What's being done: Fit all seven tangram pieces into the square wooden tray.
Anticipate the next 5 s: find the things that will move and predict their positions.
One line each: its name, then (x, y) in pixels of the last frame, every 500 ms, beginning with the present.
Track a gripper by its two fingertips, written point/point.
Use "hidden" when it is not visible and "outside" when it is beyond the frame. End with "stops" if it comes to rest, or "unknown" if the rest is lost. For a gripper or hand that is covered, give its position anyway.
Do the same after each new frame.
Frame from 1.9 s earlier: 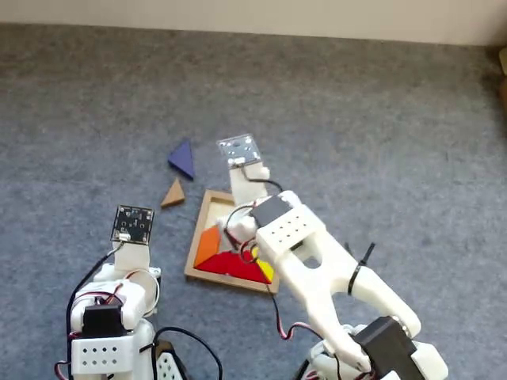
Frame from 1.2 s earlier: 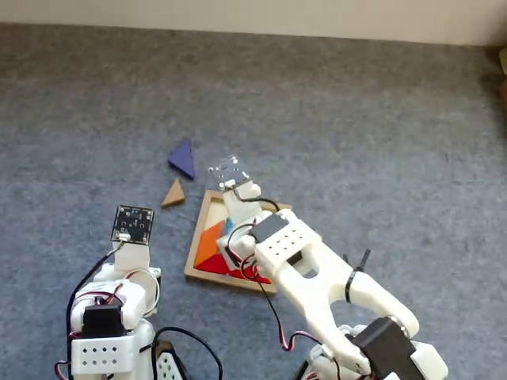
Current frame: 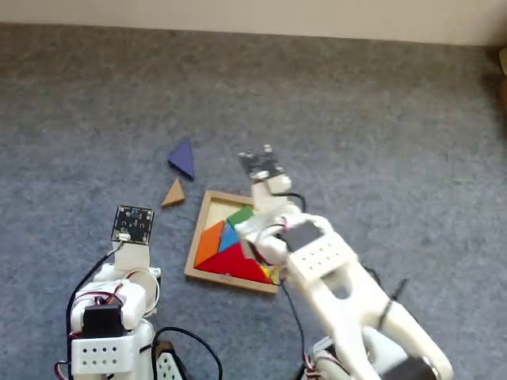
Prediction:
left gripper: (121, 273)/(128, 274) (121, 273)/(128, 274) (121, 273)/(128, 274) (121, 273)/(128, 274) (121, 273)/(128, 274) (121, 273)/(128, 274) (121, 273)/(128, 274) (121, 273)/(128, 274) (119, 260)/(126, 261) (112, 226)/(119, 227) (112, 215)/(120, 218)
right gripper: (245, 235)/(251, 233) (270, 210)/(276, 207) (286, 194)/(292, 193) (308, 186)/(314, 185) (340, 215)/(345, 215) (342, 268)/(349, 268) (342, 269)/(349, 270) (343, 269)/(349, 270) (346, 269)/(353, 269) stops

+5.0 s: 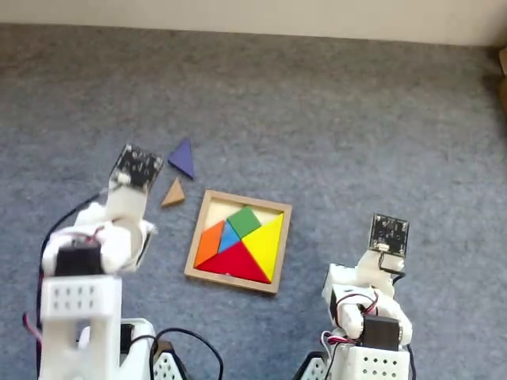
small tan triangle piece: (174, 194) (174, 194) hidden hidden hidden hidden hidden hidden hidden (265, 214) (265, 214)
left gripper: (112, 215)/(120, 218) (139, 204)/(154, 208) (156, 196)/(181, 205) (162, 195)/(188, 208) (164, 193)/(179, 202) (184, 185)/(197, 196) (233, 195)/(237, 209) (259, 204)/(260, 221) (247, 196)/(253, 214) (209, 180)/(225, 194) (163, 162)/(189, 168)

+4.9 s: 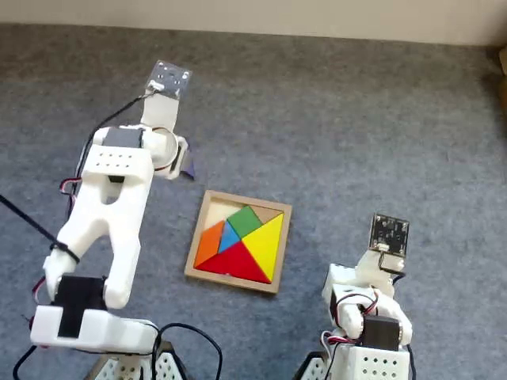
purple triangle piece: (183, 159) (183, 159) (183, 159) (184, 161) (184, 163) (185, 164) (189, 173) (201, 180) (210, 196) (217, 214) (218, 214)
left gripper: (162, 163)/(185, 170) (170, 157)/(204, 161) (169, 161)/(200, 167) (171, 163)/(199, 168) (173, 164)/(199, 169) (175, 164)/(199, 169) (179, 172)/(203, 180) (191, 177)/(214, 186) (200, 191)/(221, 202) (208, 208)/(227, 220) (206, 208)/(231, 223)

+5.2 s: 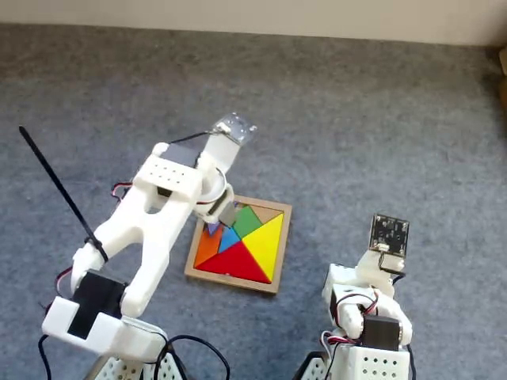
left gripper: (205, 207)/(232, 225) (181, 190)/(212, 199) (177, 184)/(209, 192) (170, 184)/(203, 191) (157, 205)/(191, 212) (172, 207)/(205, 214) (177, 202)/(209, 210) (187, 214)/(219, 225) (182, 213)/(214, 223) (178, 212)/(210, 222) (171, 206)/(206, 215)

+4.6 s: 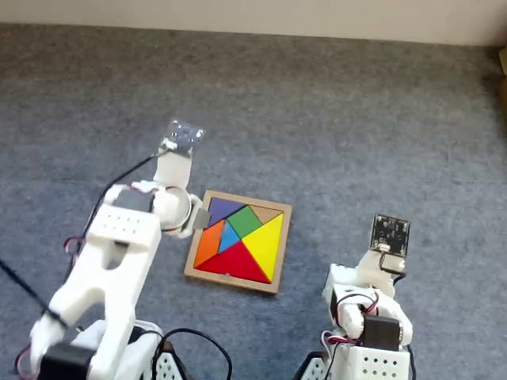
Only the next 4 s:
left gripper: (177, 212)/(209, 222) (170, 204)/(205, 213) (162, 196)/(201, 205) (164, 200)/(189, 206) (159, 210)/(169, 214) (149, 228)/(157, 230) (141, 252)/(148, 254) (134, 271)/(141, 272) (134, 271)/(141, 272)

